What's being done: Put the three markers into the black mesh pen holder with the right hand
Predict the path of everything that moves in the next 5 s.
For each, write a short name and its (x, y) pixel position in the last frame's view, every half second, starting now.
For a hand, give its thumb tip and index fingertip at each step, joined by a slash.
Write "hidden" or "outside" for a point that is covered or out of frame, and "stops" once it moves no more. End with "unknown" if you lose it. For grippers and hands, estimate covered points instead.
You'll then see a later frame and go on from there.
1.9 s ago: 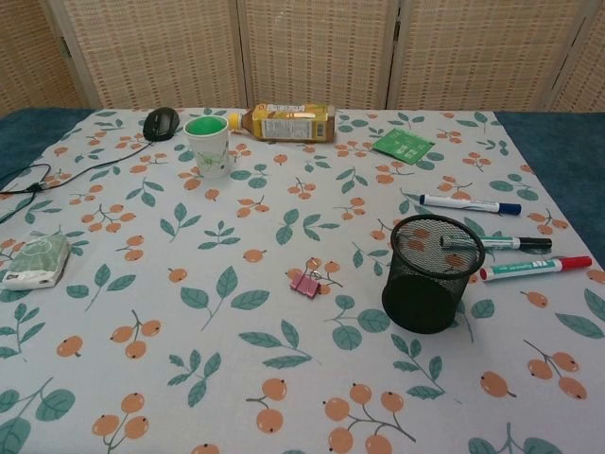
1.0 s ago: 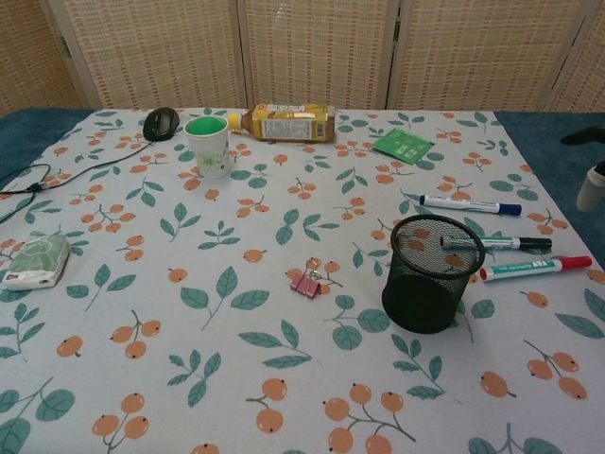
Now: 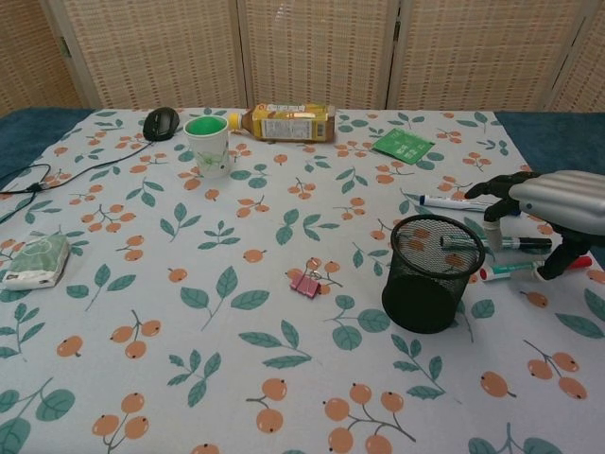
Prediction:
red-capped marker: (536, 268) (537, 268) (543, 272) (539, 201) (485, 111) (421, 167) (426, 225) (420, 255) stops
right robot hand: (516, 275)/(496, 250) (510, 284)/(497, 260) (505, 284)/(508, 262) (513, 215)/(528, 192) (460, 113)/(494, 85) (395, 166)/(428, 141) (407, 223)/(420, 198) (469, 204)/(441, 93) (525, 190)/(492, 146) (482, 240)/(464, 211) (478, 244)/(459, 220)

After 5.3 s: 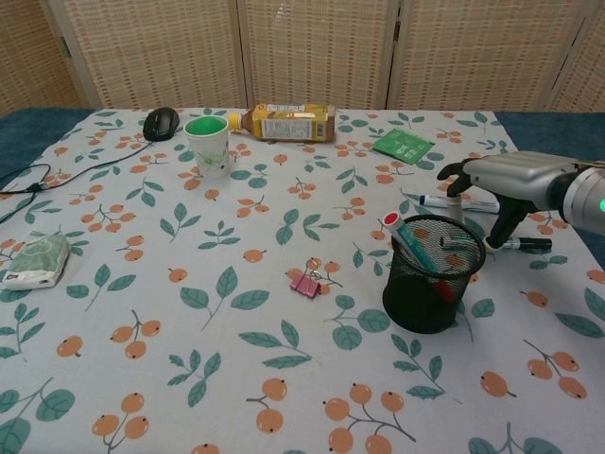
black-capped marker: (496, 243) (496, 243) (497, 234) (481, 165) (438, 155) (438, 188) (449, 216) (439, 246) (420, 259) stops
right robot hand: (475, 247)/(457, 225) (472, 250)/(461, 231) (472, 240)/(468, 223) (450, 169)/(460, 145) (399, 155)/(440, 133) (395, 183)/(454, 167) (409, 208)/(465, 192) (420, 229)/(455, 192) (473, 202)/(451, 94) (504, 151)/(486, 120) (464, 177)/(457, 157)

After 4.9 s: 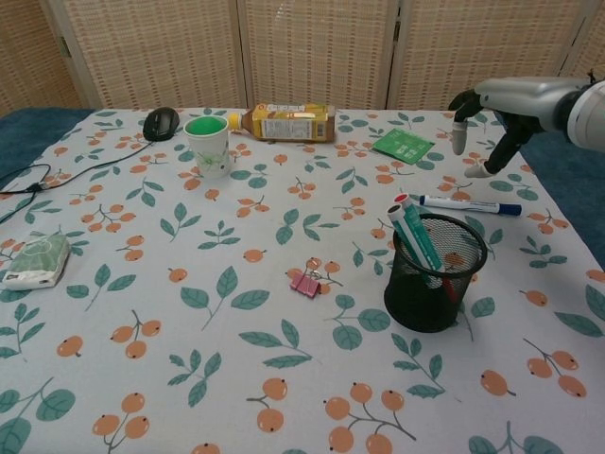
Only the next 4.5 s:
blue-capped marker: (470, 205) (470, 205) (470, 205) (470, 205) (467, 196) (460, 146) (461, 126) (440, 169) (430, 220) (427, 267)
right robot hand: (467, 173)/(458, 152) (454, 194)/(451, 178) (445, 202)/(442, 187) (442, 206)/(441, 193) (438, 198)/(439, 186) (435, 143)/(437, 126) (440, 115)/(447, 93) (422, 157)/(432, 132) (446, 180)/(446, 125) (529, 149)/(506, 19)

